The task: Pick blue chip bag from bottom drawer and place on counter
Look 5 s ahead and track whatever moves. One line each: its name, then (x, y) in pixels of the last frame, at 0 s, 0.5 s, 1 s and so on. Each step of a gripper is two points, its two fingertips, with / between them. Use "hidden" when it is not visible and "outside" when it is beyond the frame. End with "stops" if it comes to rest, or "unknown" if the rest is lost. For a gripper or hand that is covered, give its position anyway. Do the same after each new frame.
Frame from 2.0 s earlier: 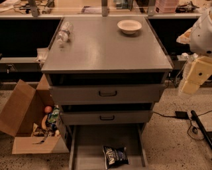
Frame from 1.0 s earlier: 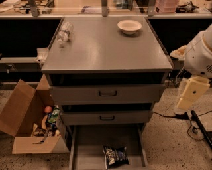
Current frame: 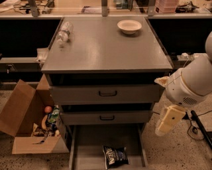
robot gripper: (155, 81)/(159, 134) (151, 94)/(154, 143) (142, 114)/(145, 157) (135, 124)/(137, 162) (132, 126)/(133, 164) (130, 132)/(130, 166) (128, 137)/(128, 169) (124, 140)/(123, 169) (121, 141)/(120, 167) (120, 142)/(117, 165) (119, 147)/(117, 165)

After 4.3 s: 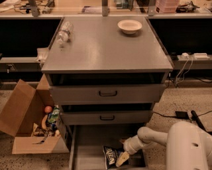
blue chip bag: (115, 157) (115, 158) (114, 158) (115, 157) (119, 152) (122, 148) (125, 145) (129, 142) (132, 137) (134, 130) (137, 123)
robot gripper: (120, 141)/(117, 165) (119, 145)/(117, 165) (119, 149)/(117, 164) (119, 151)/(118, 162) (123, 147)/(122, 157) (127, 143)/(125, 153) (131, 139)/(129, 150) (134, 136)/(133, 147) (138, 129)/(136, 141) (141, 119)/(140, 133) (144, 110)/(144, 126)

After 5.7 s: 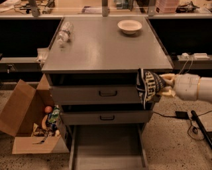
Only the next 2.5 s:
blue chip bag: (150, 87) (155, 56) (146, 44) (137, 38) (132, 38) (128, 50)
robot gripper: (159, 77)/(157, 93) (165, 48)/(160, 64) (156, 36)/(151, 53) (147, 31)/(141, 47) (141, 31)/(136, 46) (142, 22)/(135, 54)

